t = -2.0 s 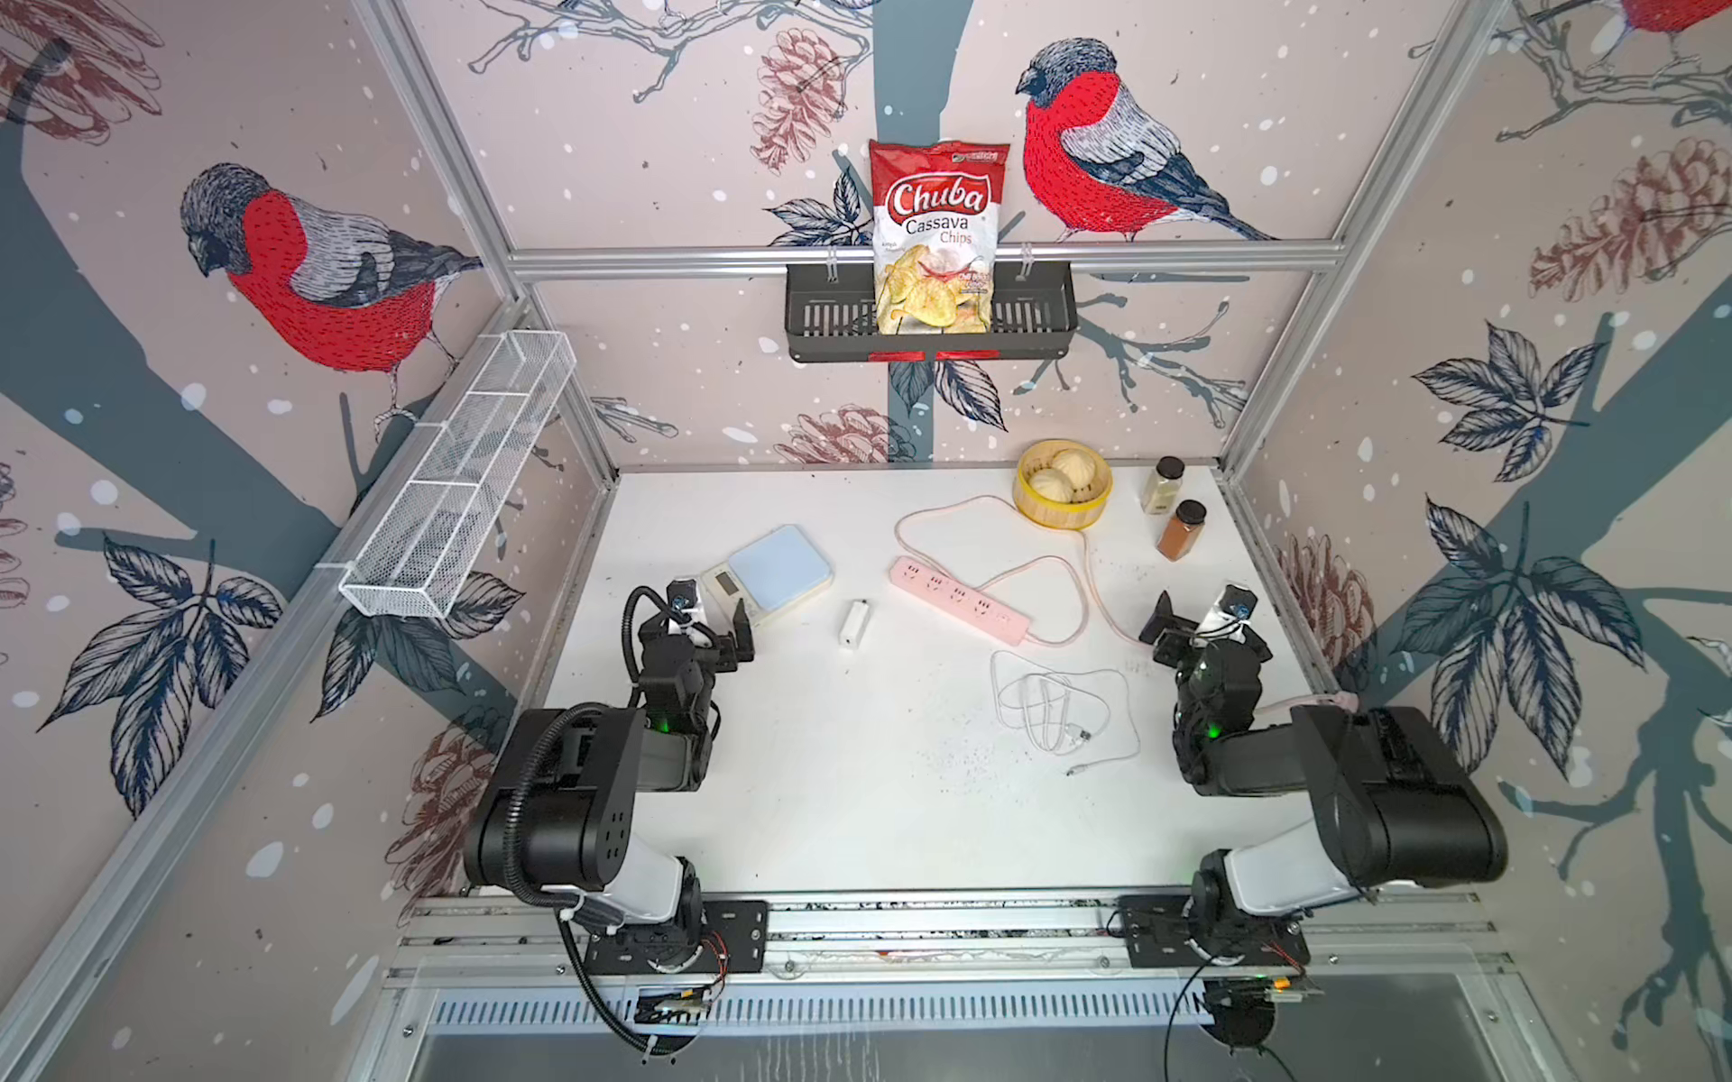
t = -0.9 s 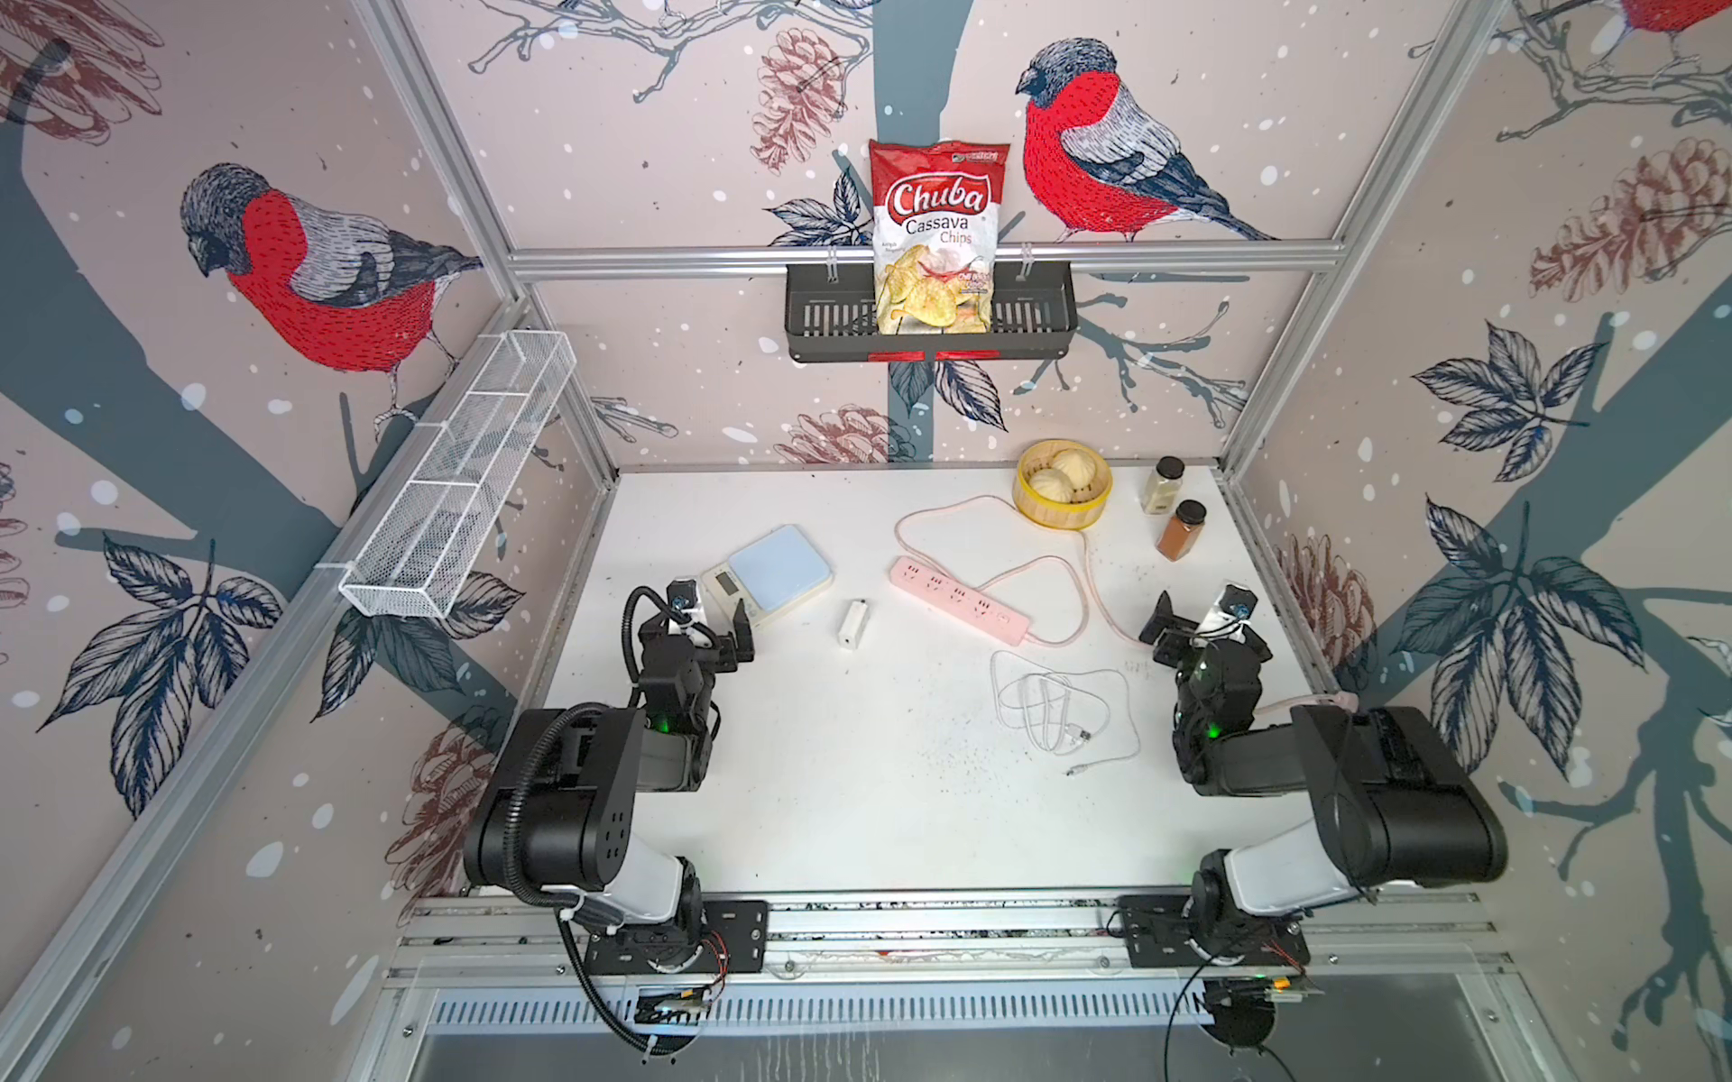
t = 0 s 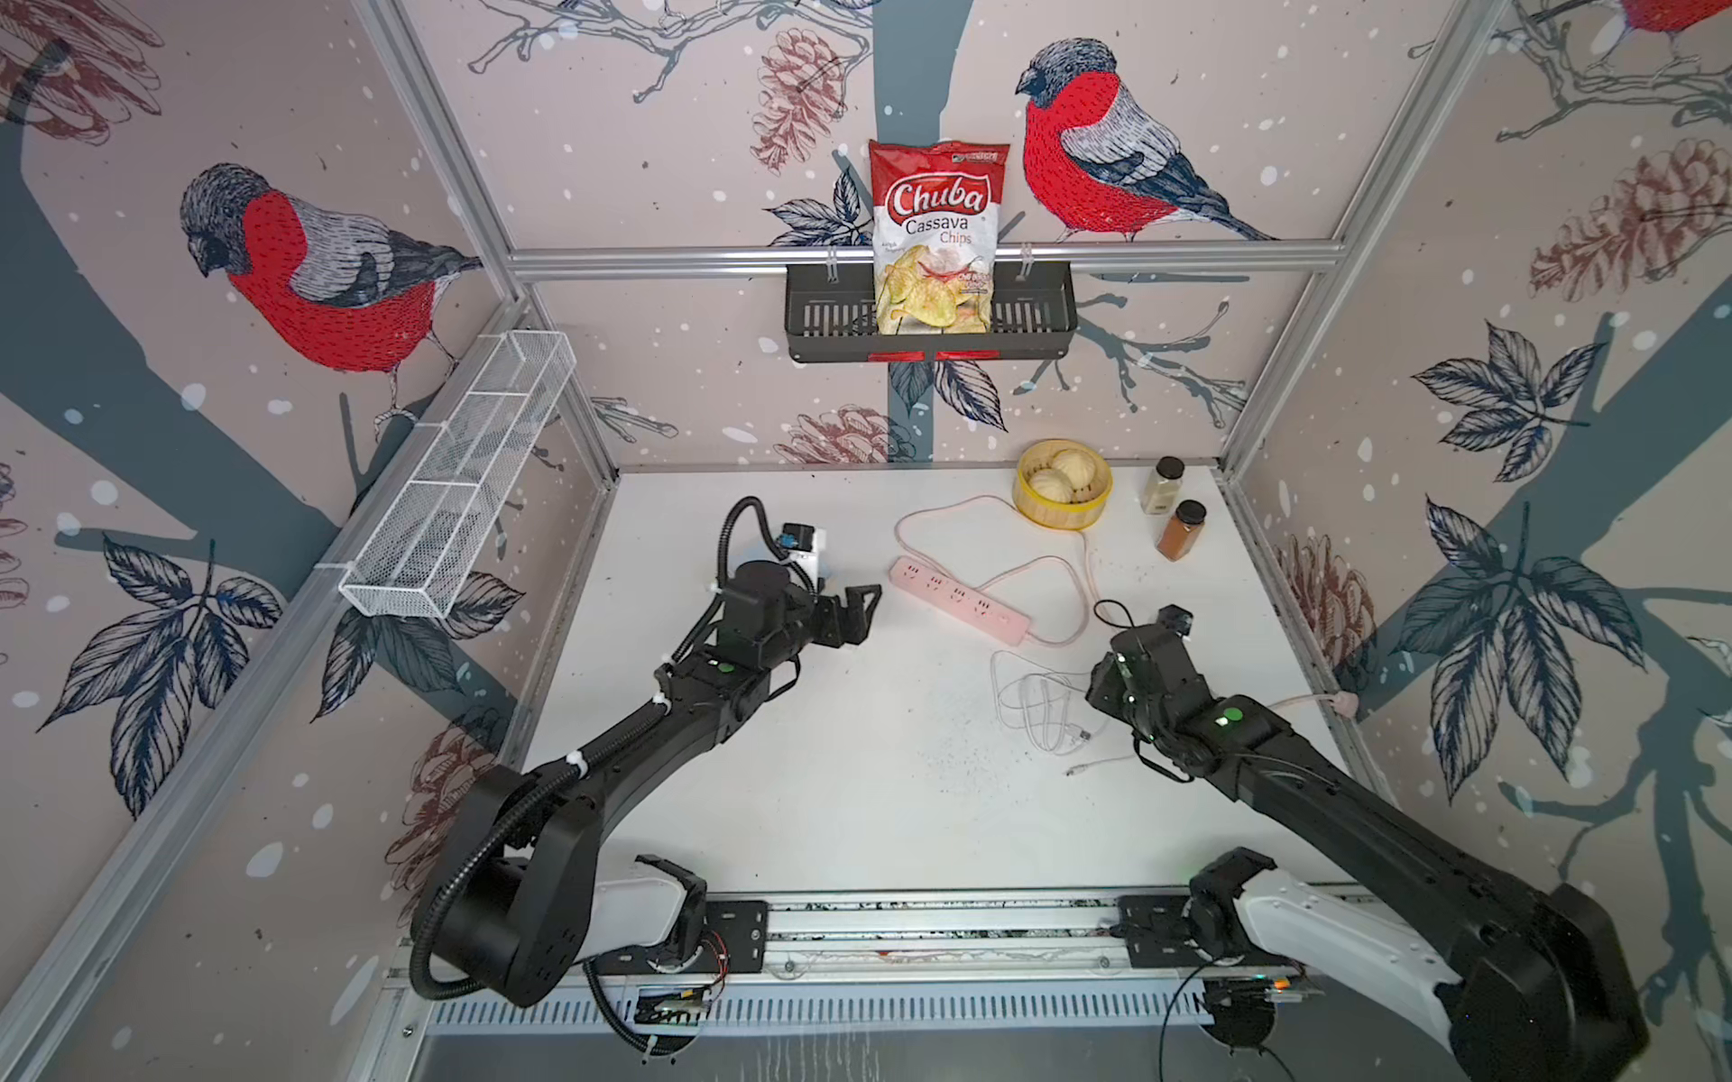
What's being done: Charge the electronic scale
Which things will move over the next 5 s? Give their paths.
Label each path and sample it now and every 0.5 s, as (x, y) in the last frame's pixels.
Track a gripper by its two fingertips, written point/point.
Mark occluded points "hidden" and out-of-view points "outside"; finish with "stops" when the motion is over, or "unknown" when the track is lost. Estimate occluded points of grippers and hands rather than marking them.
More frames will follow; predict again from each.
white USB cable: (1058, 711) (1058, 711) (1058, 711) (1058, 711) (1061, 711) (1064, 711) (1087, 711) (1114, 707) stops
robot's left gripper: (822, 580)/(875, 587) (876, 611)/(922, 627) (883, 626)/(922, 641) (932, 675)/(950, 684) (927, 683)/(946, 689) (974, 687)/(995, 692) (1002, 684)/(1027, 691) (930, 663)/(956, 669) (1043, 677)/(1069, 691) (1060, 665)/(1085, 678) (1027, 669)/(1030, 671)
robot's right gripper: (1095, 669)/(1130, 686) (1048, 747)/(1079, 745) (1010, 727)/(1012, 727) (1029, 698)/(1062, 700) (1008, 700)/(1037, 700) (1039, 698)/(1043, 698) (1070, 682)/(1073, 683) (1163, 665)/(1165, 667) (1147, 676)/(1150, 678) (1146, 678)/(1149, 680) (1137, 645)/(1174, 669)

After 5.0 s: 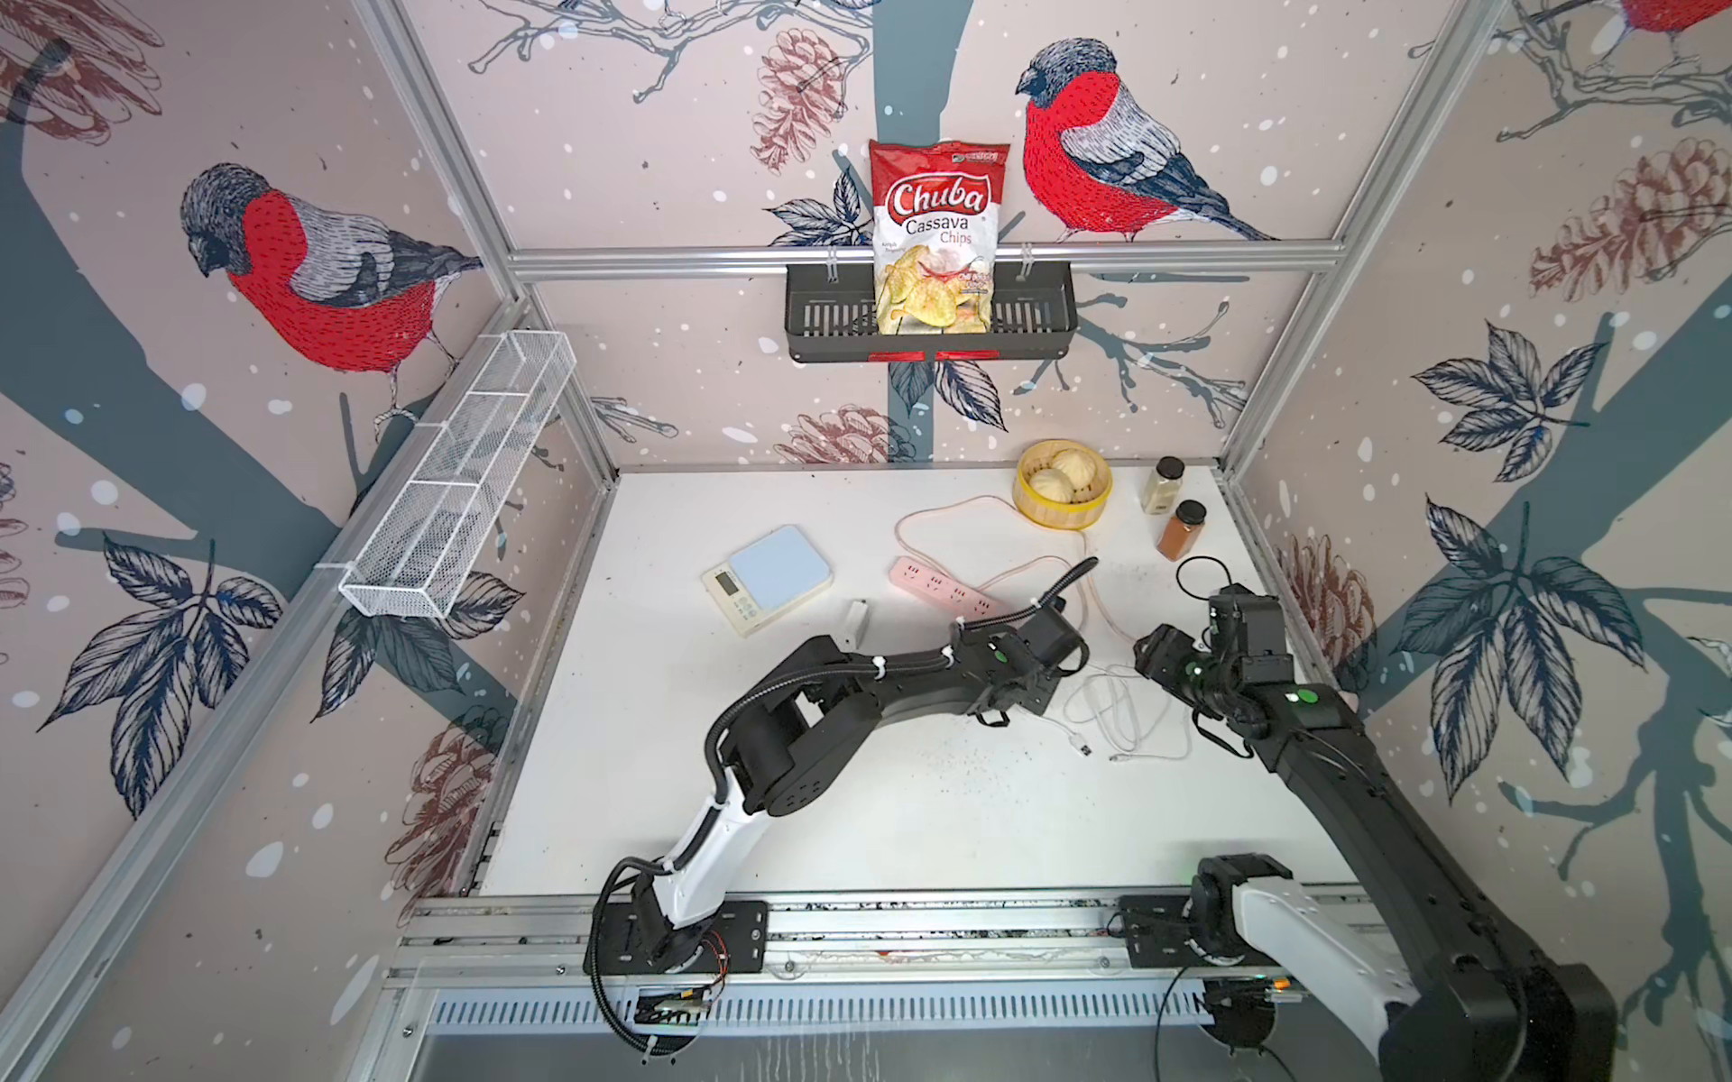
white USB cable: (1115, 711) (1091, 703) (1084, 697) (1078, 687) (1069, 677) (1047, 674) (1044, 670) (1041, 667) (1038, 666) (1031, 668) (1028, 682)
robot's left gripper: (1027, 669)/(1030, 671) (1000, 612)/(1002, 614) (999, 619)/(1002, 620) (1002, 609)/(1003, 611) (970, 576)/(996, 595) (941, 601)/(965, 626) (975, 596)/(990, 615) (999, 597)/(1002, 601) (974, 573)/(975, 574) (959, 580)/(960, 580) (955, 600)/(956, 601)
robot's right gripper: (1137, 645)/(1174, 669) (1016, 689)/(1054, 689) (1003, 682)/(1035, 677) (985, 688)/(989, 687) (987, 642)/(992, 643) (1008, 593)/(1011, 597) (1014, 588)/(1015, 594) (1011, 590)/(1012, 595) (1066, 563)/(1073, 592) (1004, 605)/(1047, 584) (982, 616)/(1019, 582)

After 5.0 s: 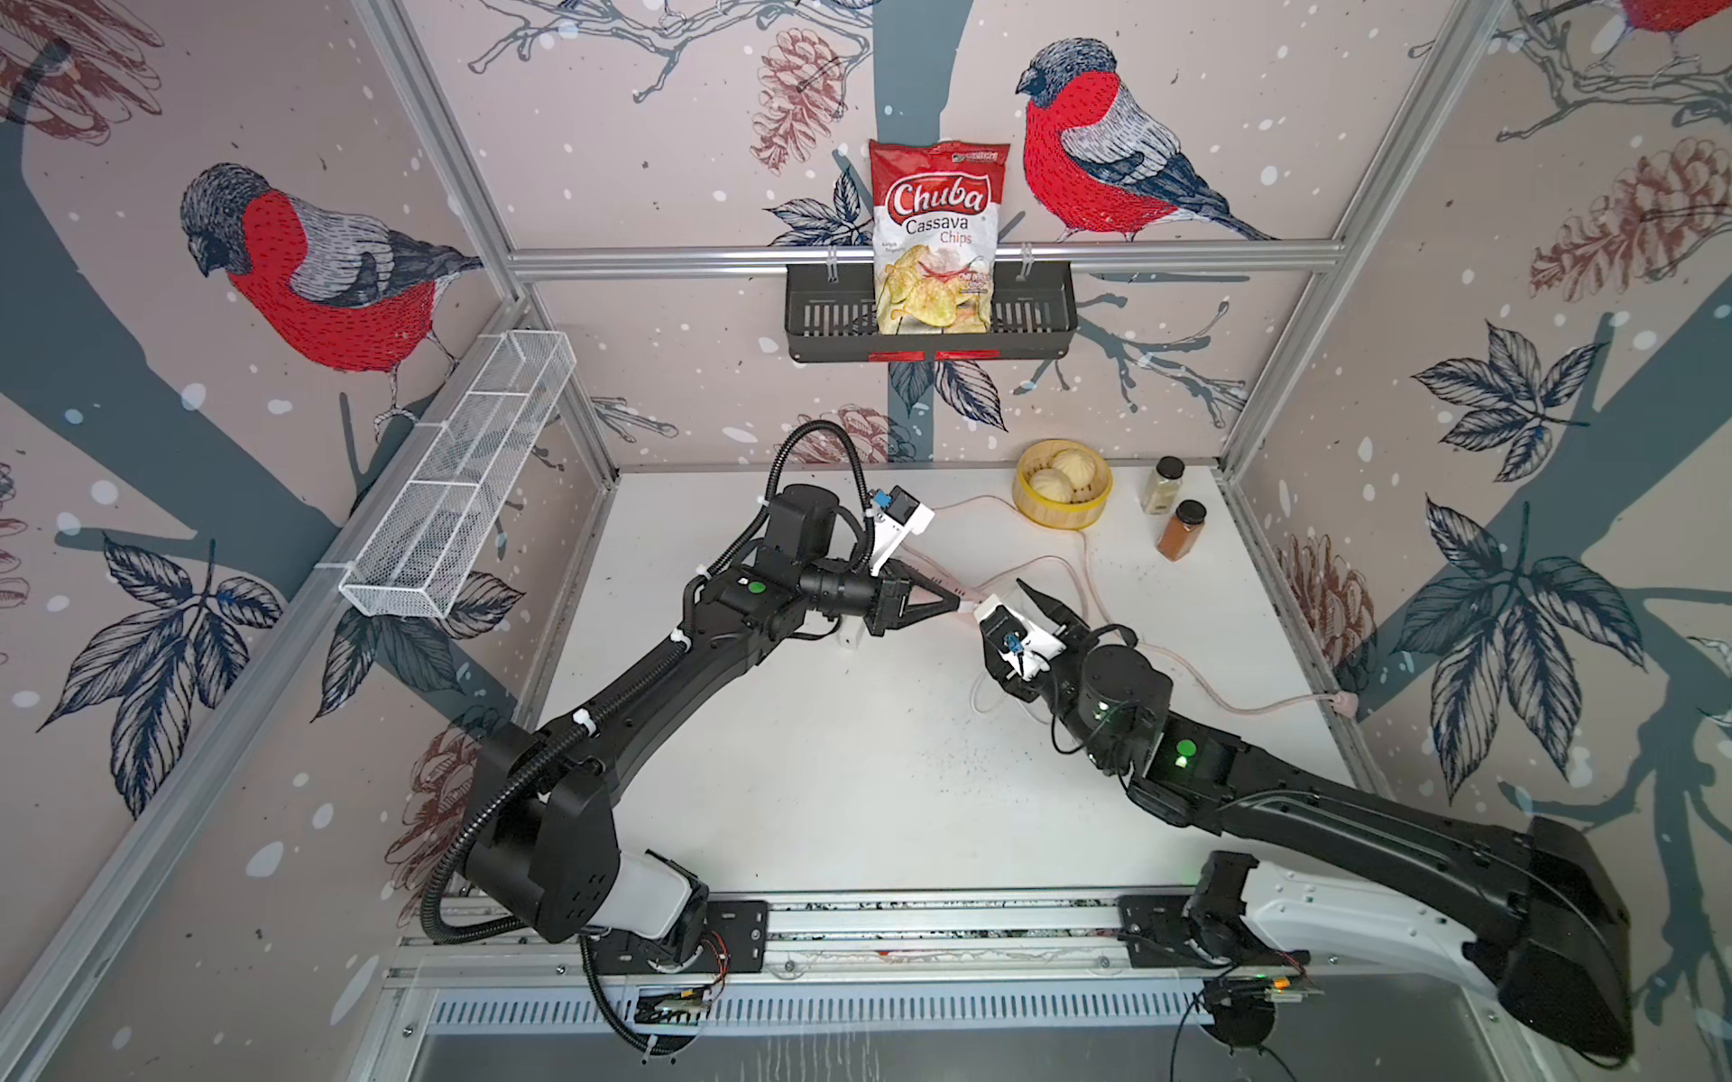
white USB cable: (1028, 682) (1023, 695) (1018, 702) (1018, 702) (1021, 704) (1023, 707) (1023, 709) (1026, 711) stops
robot's left gripper: (955, 600)/(956, 601) (943, 613)/(943, 615) (943, 621)/(943, 622) (931, 608)/(938, 630) (930, 597)/(939, 638) (955, 592)/(955, 617) (972, 600)/(969, 620) (969, 613)/(968, 617) (960, 615)/(959, 619) (957, 616)/(957, 620) (922, 613)/(931, 645)
robot's right gripper: (982, 616)/(1019, 582) (997, 625)/(1024, 597) (963, 639)/(981, 608) (958, 601)/(959, 598) (976, 610)/(977, 606) (969, 635)/(969, 631) (967, 642)/(967, 639) (977, 657)/(990, 604) (986, 626)/(1003, 584) (963, 618)/(964, 616) (987, 606)/(990, 602)

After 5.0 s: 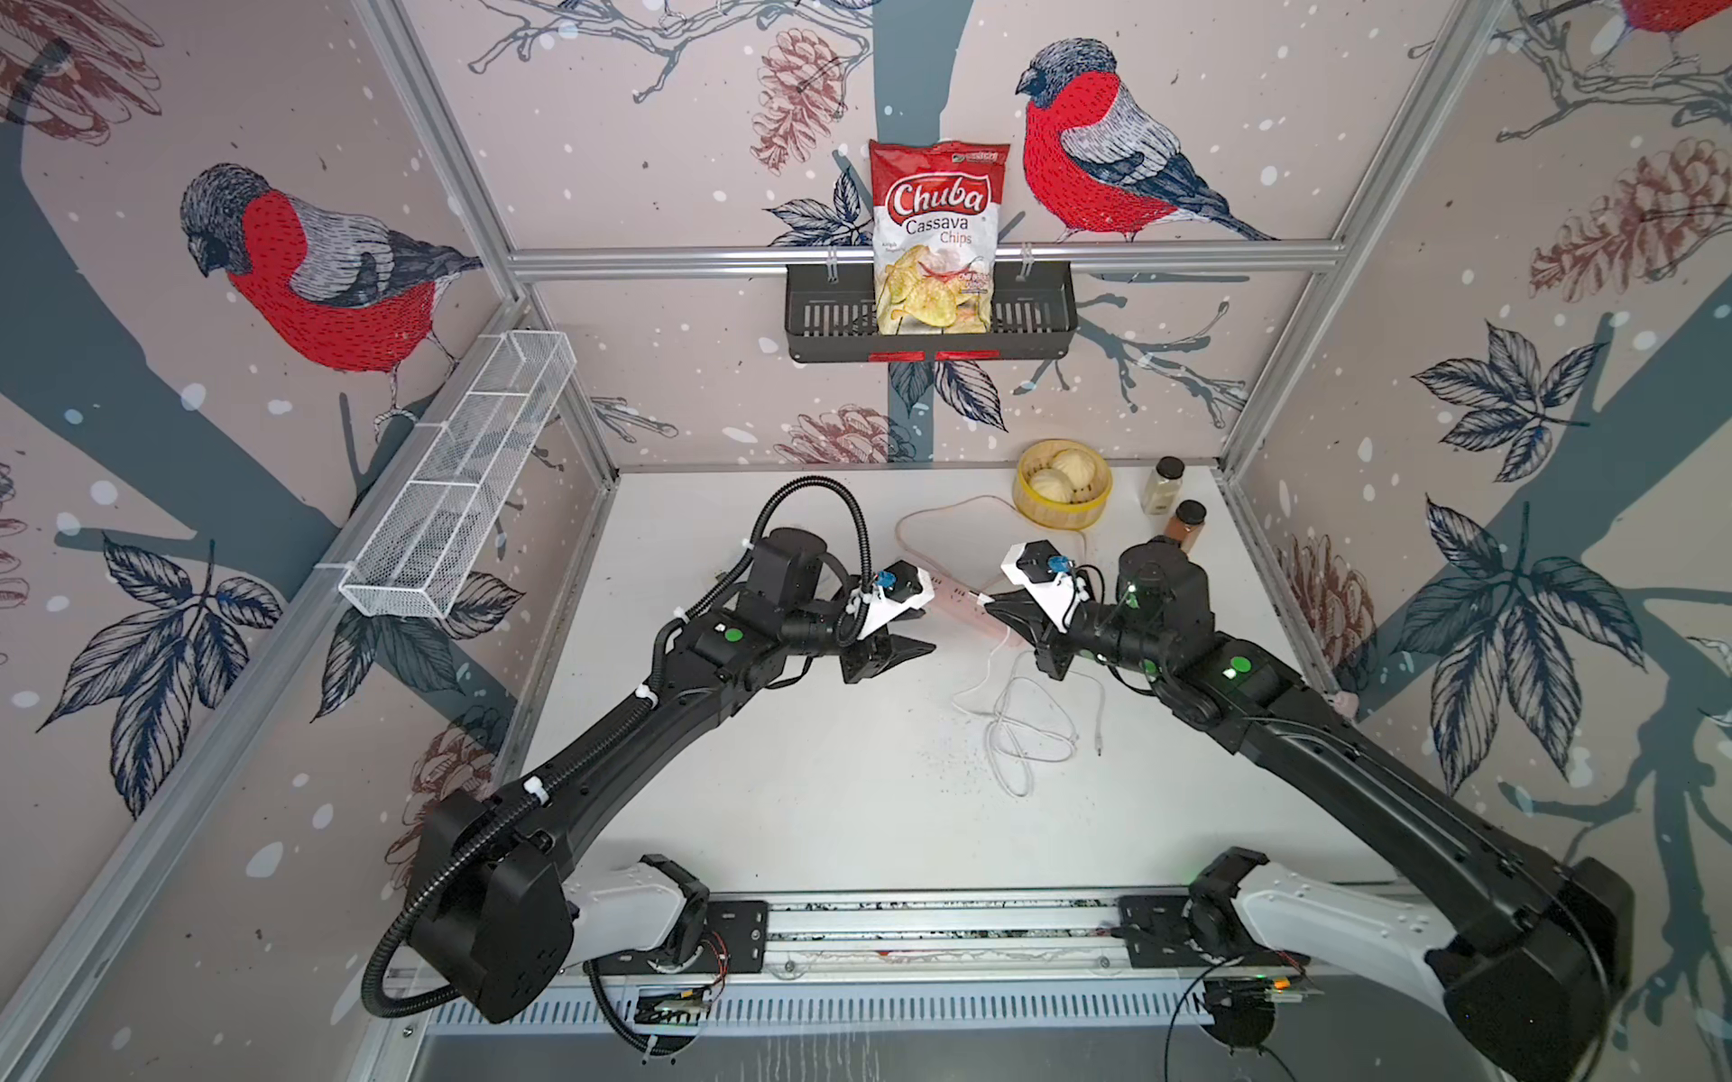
white charger adapter: hidden (855, 622) hidden hidden hidden (863, 655) stops
robot's left gripper: (923, 613)/(931, 645) (843, 593)/(869, 599) (837, 628)/(867, 629) (843, 625)/(856, 623) (852, 664)/(862, 653) (840, 647)/(865, 621) (825, 586)/(857, 596) (862, 597)/(869, 628) (856, 623)/(855, 656) (864, 635)/(863, 652) (868, 638)/(869, 664)
robot's right gripper: (987, 606)/(990, 601) (986, 613)/(989, 610) (978, 633)/(981, 630) (976, 646)/(979, 643) (985, 662)/(989, 659) (992, 666)/(995, 663) (976, 674)/(979, 671) (976, 662)/(979, 659) stops

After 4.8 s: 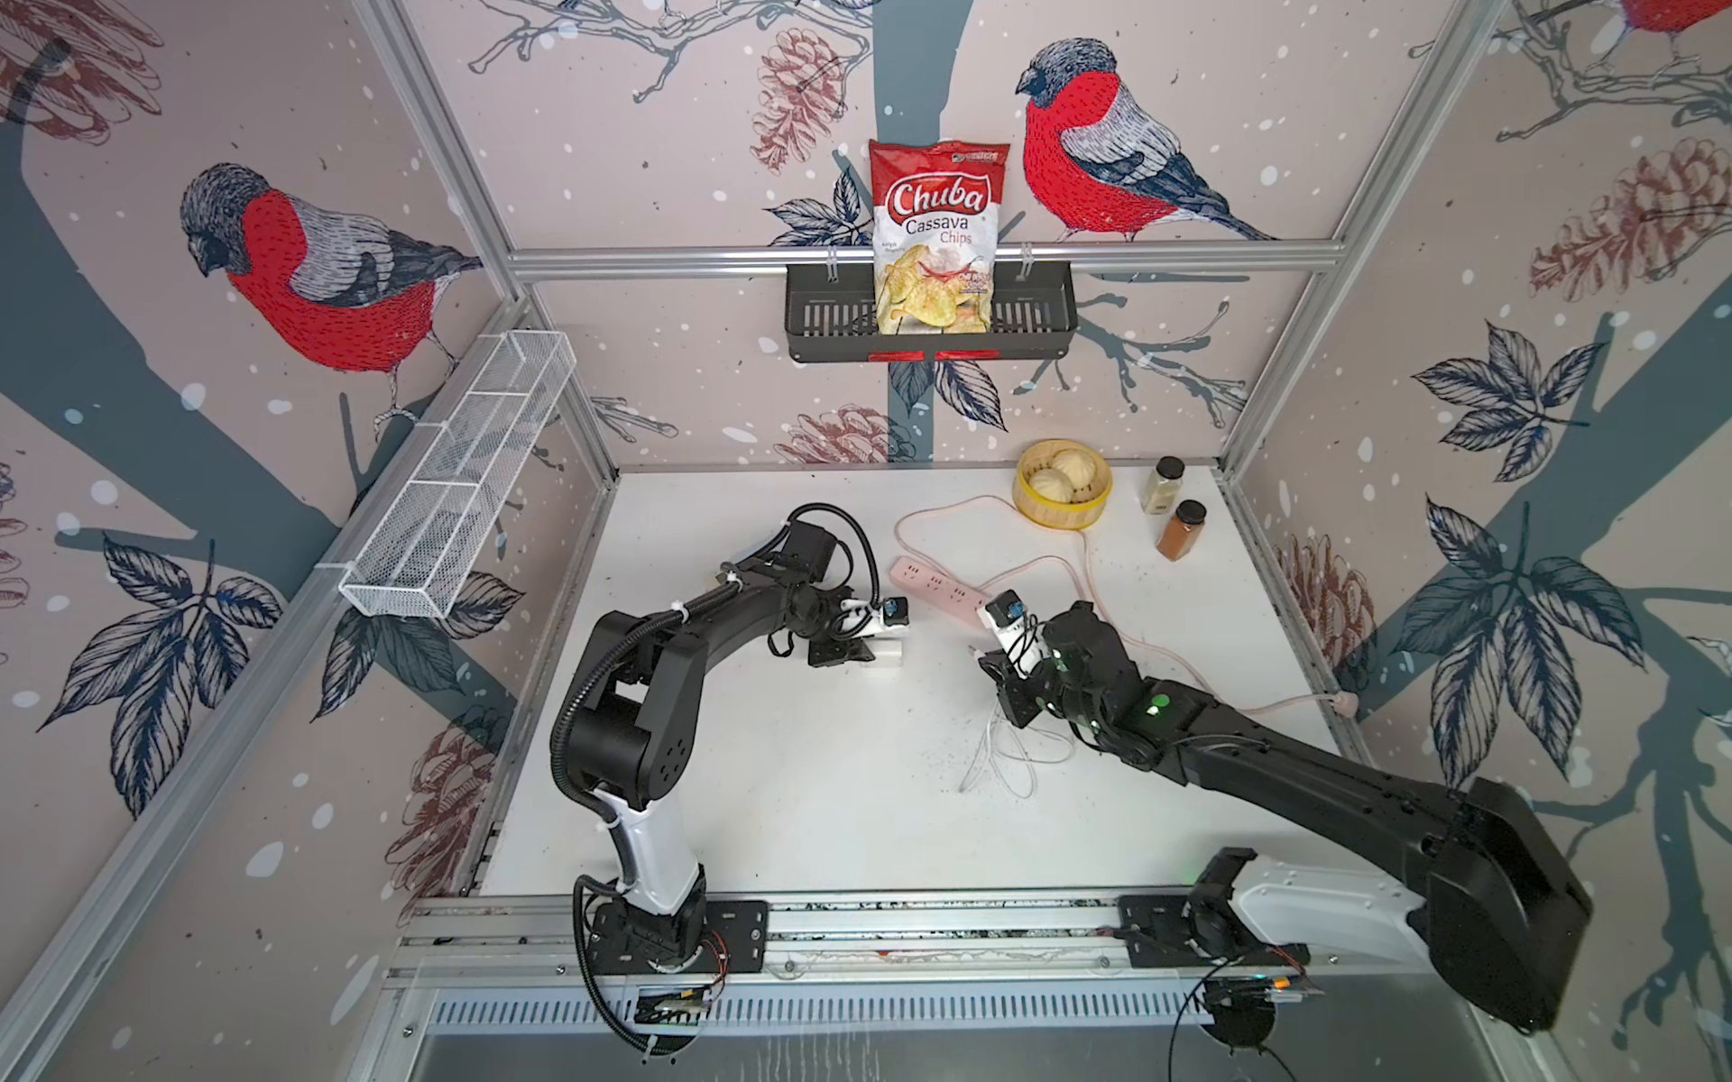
white charger adapter: (877, 652) (877, 652) (882, 633) (889, 642) (893, 660) (895, 666) (897, 671) (902, 670) (910, 664) (917, 658) (907, 642)
robot's left gripper: (871, 636)/(871, 657) (868, 639)/(869, 663) (873, 638)/(873, 650) (872, 630)/(871, 646) (880, 651)/(878, 668) (881, 657)/(879, 674) (887, 664)/(885, 680) (895, 655)/(894, 671) (905, 647)/(904, 663) stops
robot's right gripper: (982, 662)/(985, 659) (981, 667)/(984, 664) (984, 661)/(987, 658) (956, 680)/(957, 675) (943, 676)/(944, 671) (941, 678)/(942, 673) (940, 686)/(940, 680) (932, 693)/(933, 688) (949, 680)/(951, 675) (956, 664)/(958, 660) (950, 645)/(951, 640)

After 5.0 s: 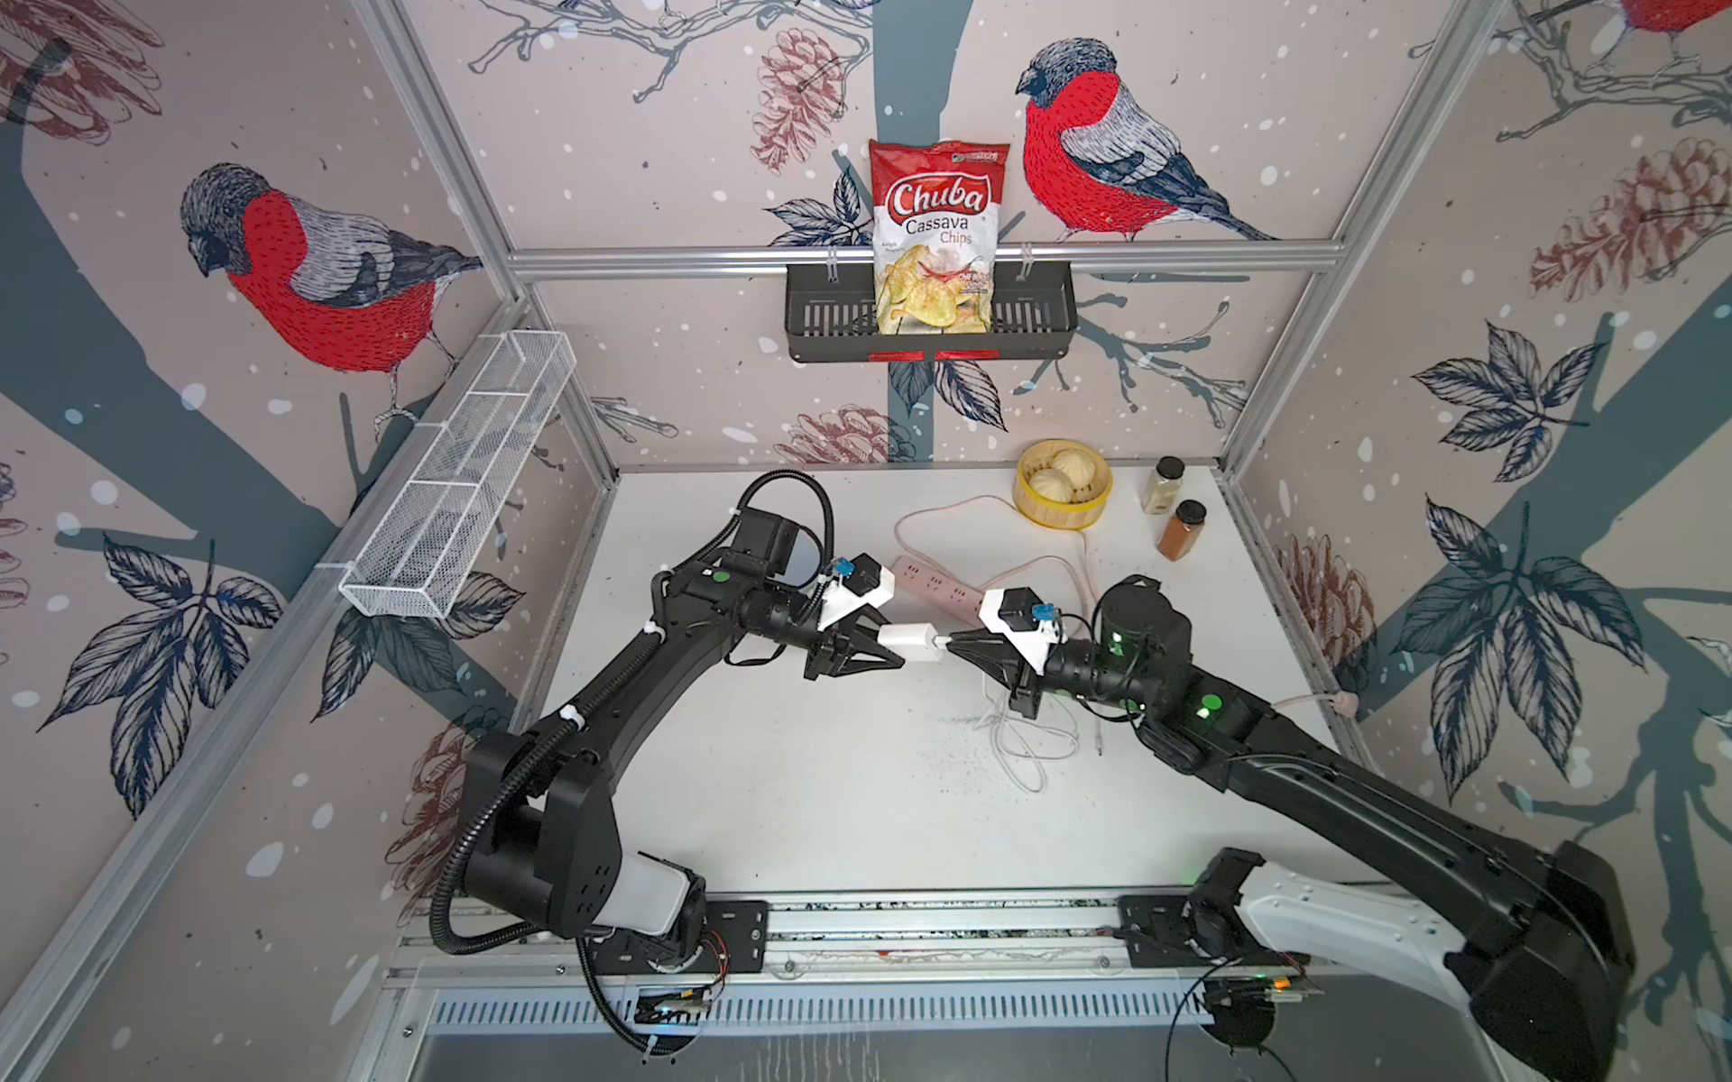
white charger adapter: (907, 641) (907, 646) (907, 649) (907, 649) (902, 637) (909, 633) (925, 620) (983, 570) (1008, 556) (995, 582) (986, 586)
white USB cable: (1023, 728) (1023, 728) (1023, 728) (1023, 728) (1021, 725) (1028, 722) (1029, 721) (1041, 704) stops
robot's left gripper: (903, 638)/(901, 661) (900, 634)/(898, 667) (898, 634)/(896, 665) (899, 643)/(898, 657) (895, 632)/(896, 647) (898, 625)/(897, 639) (898, 625)/(898, 639) (870, 558)/(898, 613) (865, 501)/(921, 510) (890, 558)/(920, 559) (892, 567)/(924, 568)
robot's right gripper: (949, 644)/(951, 639) (945, 642)/(947, 637) (950, 652)/(951, 647) (942, 648)/(944, 643) (931, 636)/(932, 631) (960, 640)/(983, 572) (912, 651)/(918, 621) (976, 570)/(985, 556) (1002, 555)/(1015, 547) (984, 585)/(995, 575) (980, 592)/(989, 581)

